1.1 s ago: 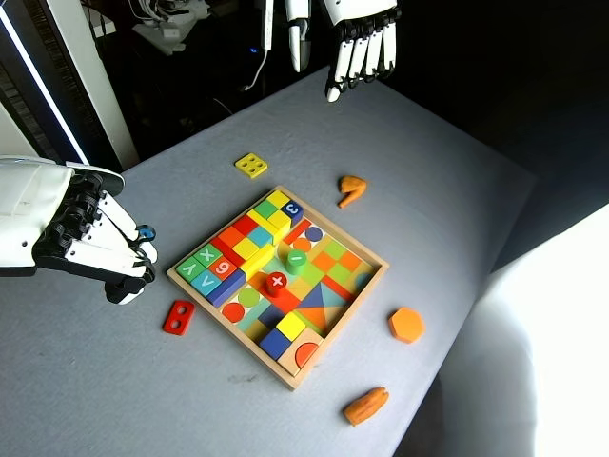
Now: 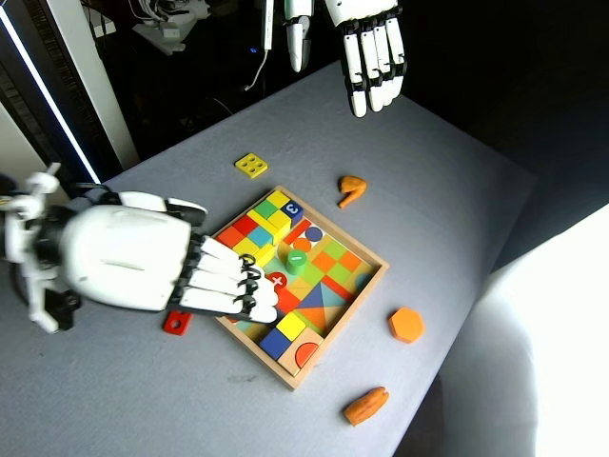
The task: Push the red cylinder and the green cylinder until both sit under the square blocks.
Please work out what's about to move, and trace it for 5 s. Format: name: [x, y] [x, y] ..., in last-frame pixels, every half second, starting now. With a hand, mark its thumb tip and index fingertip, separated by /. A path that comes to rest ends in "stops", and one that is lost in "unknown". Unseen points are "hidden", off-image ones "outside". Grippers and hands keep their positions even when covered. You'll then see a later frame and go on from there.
red cylinder with plus sign: [276, 284] hidden hidden hidden [265, 285] hidden hidden hidden hidden hidden [230, 307]
left robot hand: [205, 214]/[270, 286] [246, 211]/[309, 276] [257, 213]/[315, 277] [253, 219]/[302, 282] [240, 225]/[284, 289] [218, 232]/[260, 295] [206, 241]/[246, 304] [202, 238]/[242, 302] [202, 235]/[243, 301] [215, 222]/[268, 295] [251, 202]/[313, 275]
right robot hand: [297, 70]/[360, 115] [293, 70]/[357, 115] [290, 73]/[351, 118] [285, 73]/[344, 120] stops

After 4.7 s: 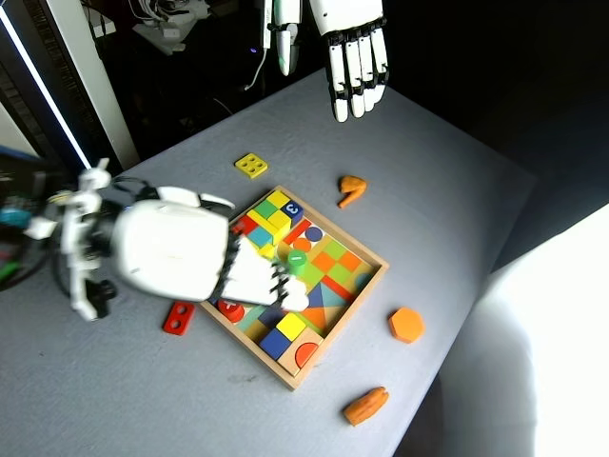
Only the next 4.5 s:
green cylinder with minus sign: [296, 262] hidden hidden hidden hidden hidden hidden hidden hidden [246, 291]
left robot hand: [233, 208]/[297, 284] [262, 197]/[324, 270] [281, 193]/[340, 260] [277, 198]/[331, 259] [268, 205]/[319, 268] [246, 220]/[292, 286] [231, 223]/[275, 290] [217, 224]/[262, 294] [201, 225]/[247, 310] [186, 227]/[231, 326]

